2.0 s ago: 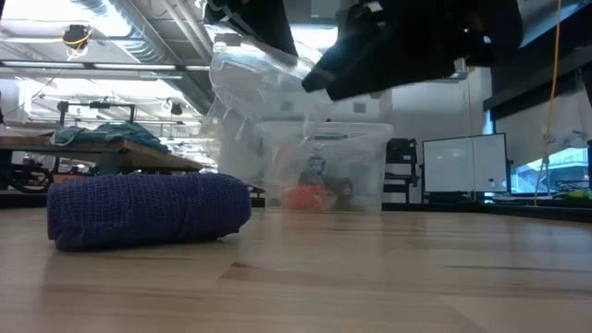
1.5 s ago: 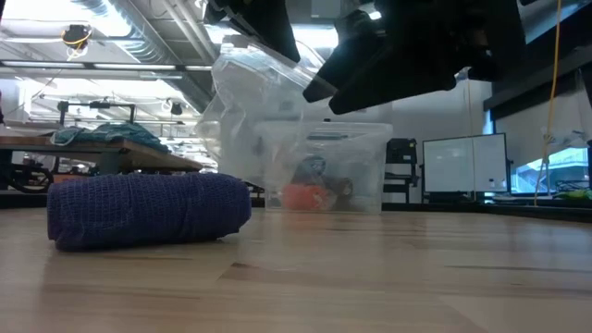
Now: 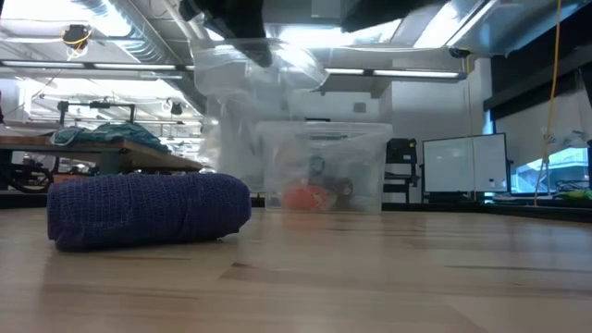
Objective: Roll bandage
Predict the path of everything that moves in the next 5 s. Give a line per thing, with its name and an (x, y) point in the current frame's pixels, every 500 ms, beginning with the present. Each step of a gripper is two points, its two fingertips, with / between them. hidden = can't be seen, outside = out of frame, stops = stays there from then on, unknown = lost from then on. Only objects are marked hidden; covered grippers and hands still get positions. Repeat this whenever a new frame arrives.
purple bandage roll: (149, 211) (149, 211) (149, 211) (205, 144) (250, 91) hidden (320, 35) (307, 43) (281, 41) (264, 51) (277, 61)
clear plastic zipper bag: (254, 113) (222, 100) (214, 100) (221, 100) (233, 94) (254, 67) (243, 58) (241, 37) (250, 21) (249, 34) (267, 71)
left gripper: (269, 66)/(262, 60) (233, 47)/(226, 43) (233, 46)/(226, 43) (234, 45)/(226, 42) (240, 41)/(232, 38) (264, 27)/(256, 23) (273, 28)/(265, 22) (290, 26)/(283, 22) (307, 21)/(299, 19) (314, 25)/(305, 21) (306, 22)/(298, 18)
right gripper: (348, 31)/(341, 24) (284, 84)/(273, 75) (218, 220)/(219, 176) (269, 155)/(267, 119) (315, 87)/(310, 61) (342, 28)/(332, 13) (352, 53)/(353, 30) (345, 67)/(348, 44) (323, 65)/(322, 43) (311, 52)/(311, 31) (337, 16)/(326, 6)

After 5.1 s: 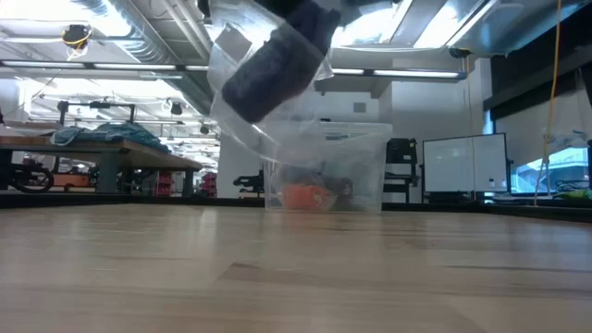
purple bandage roll: (280, 62) (284, 58) (289, 54) (290, 49) (289, 45) (289, 41) (290, 37) (292, 33) (302, 26) (326, 23) (349, 19)
clear plastic zipper bag: (272, 79) (277, 77) (283, 75) (284, 71) (282, 67) (284, 63) (285, 60) (290, 57) (310, 54) (339, 48) (369, 43)
right gripper: (344, 7)/(329, 0) (372, 35)/(344, 25) (400, 62)/(359, 49) (411, 73)/(370, 56) (410, 72)/(375, 52) (406, 64)/(370, 49) (403, 57)/(365, 45) (394, 52)/(361, 43) (366, 56)/(362, 43) outside outside

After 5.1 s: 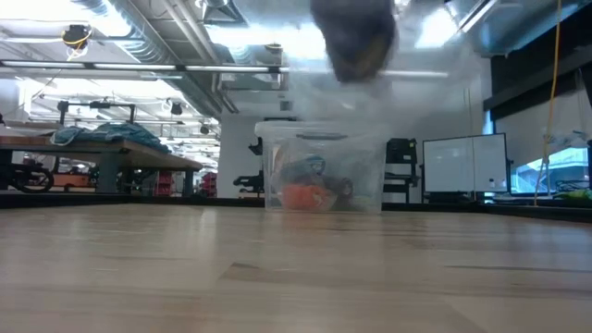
purple bandage roll: (353, 19) (350, 55) (347, 91) (342, 142) (340, 163) (340, 163) (340, 163) (338, 162) (335, 162) (332, 161) (338, 161)
clear plastic zipper bag: (375, 42) (363, 63) (352, 85) (342, 125) (338, 141) (339, 141) (339, 141) (340, 141) (342, 142) (344, 143) (340, 137)
left gripper: outside outside outside (195, 73)/(204, 57) (222, 78)/(216, 72) (240, 89)/(230, 87) (240, 103)/(242, 97) (243, 102)/(251, 94) (250, 91)/(257, 83) (256, 80)/(263, 72) (258, 78)/(266, 68)
right gripper: outside outside (401, 13)/(395, 5) (397, 60)/(391, 52) (396, 79)/(389, 71) (396, 80)/(389, 71) (396, 80)/(389, 71) (367, 73)/(360, 65) (318, 63)/(311, 54) (269, 53)/(262, 43) (263, 56)/(255, 43)

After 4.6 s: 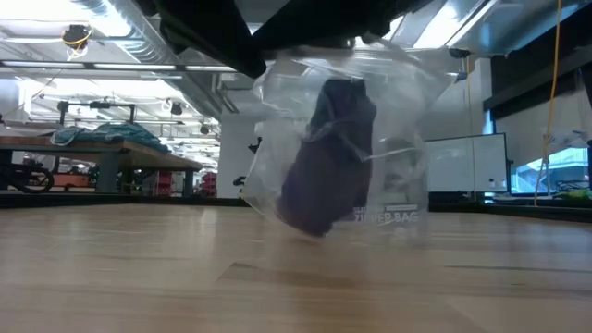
purple bandage roll: (331, 161) (345, 163) (373, 172) (374, 172) (376, 172) (378, 172) (365, 172) (390, 176) (400, 176) stops
clear plastic zipper bag: (344, 143) (347, 139) (372, 148) (374, 148) (376, 148) (378, 148) (370, 146) (396, 156) (407, 157) stops
left gripper: (257, 78)/(265, 69) (255, 78)/(263, 69) (251, 78)/(260, 66) (285, 66)/(300, 47) (293, 65)/(305, 49) (301, 64)/(311, 50) (292, 68)/(301, 56) (271, 78)/(279, 68) (270, 71)/(281, 57) (292, 77)/(309, 60) (316, 81)/(334, 66)
right gripper: (259, 51)/(253, 41) (274, 58)/(267, 46) (318, 65)/(312, 55) (318, 66)/(312, 56) (319, 67)/(312, 57) (319, 68)/(313, 58) (310, 71)/(303, 61) (334, 92)/(327, 84) (341, 91)/(334, 84) (339, 86)/(332, 77) (338, 85)/(332, 76)

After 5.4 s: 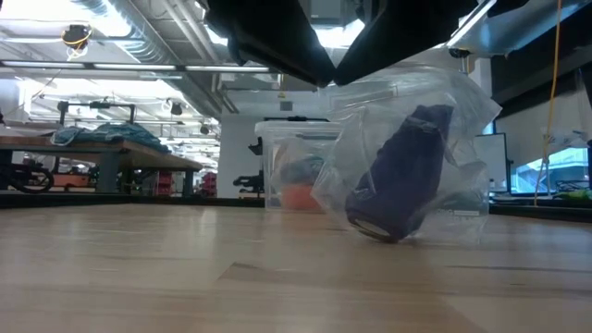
purple bandage roll: (401, 175) (397, 174) (431, 166) (409, 161) (373, 177) (360, 178) (351, 178) stops
clear plastic zipper bag: (407, 153) (405, 152) (437, 145) (405, 138) (367, 152) (361, 153) (355, 154) stops
left gripper: (323, 87)/(333, 75) (320, 89)/(327, 80) (297, 87)/(304, 78) (301, 43)/(310, 30) (290, 30)/(304, 16) (284, 60)/(304, 53) (295, 75)/(309, 68) (304, 77)/(313, 67) stops
right gripper: (339, 86)/(333, 78) (336, 88)/(329, 80) (370, 82)/(363, 75) (341, 69)/(334, 59) (316, 74)/(309, 62) (313, 69)/(307, 57) (314, 67)/(307, 55) (341, 54)/(318, 45) (380, 37)/(331, 32) (393, 39)/(331, 31) (394, 52)/(332, 35)

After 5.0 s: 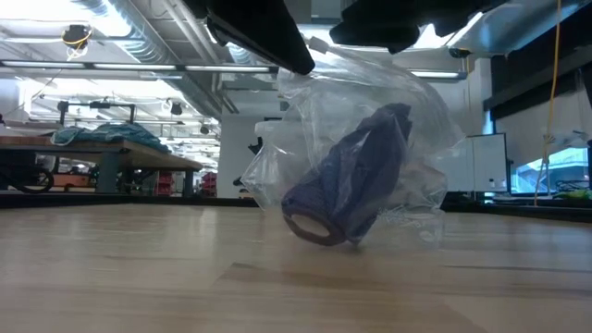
purple bandage roll: (351, 177) (351, 177) (353, 177) (354, 176) (354, 176) (356, 177) (391, 179) (391, 180) (390, 180) (382, 180) (403, 183)
clear plastic zipper bag: (355, 149) (355, 148) (357, 147) (358, 145) (358, 143) (357, 150) (391, 154) (392, 154) (392, 154) (385, 155) (409, 162)
left gripper: (305, 75)/(314, 66) (306, 73)/(314, 64) (308, 72)/(315, 63) (310, 68)/(318, 57) (310, 68)/(318, 57) (310, 69)/(318, 60) (290, 59)/(300, 50) (332, 57)/(348, 41) (338, 67)/(352, 54) (335, 72)/(346, 63) (316, 74)/(324, 67)
right gripper: (394, 52)/(332, 35) (395, 55)/(334, 40) (393, 53)/(334, 37) (397, 55)/(327, 31) (394, 53)/(320, 23) (323, 58)/(313, 47) (355, 69)/(349, 60) (356, 71)/(350, 62) (357, 71)/(351, 63) (351, 77)/(344, 68) (372, 95)/(366, 87)

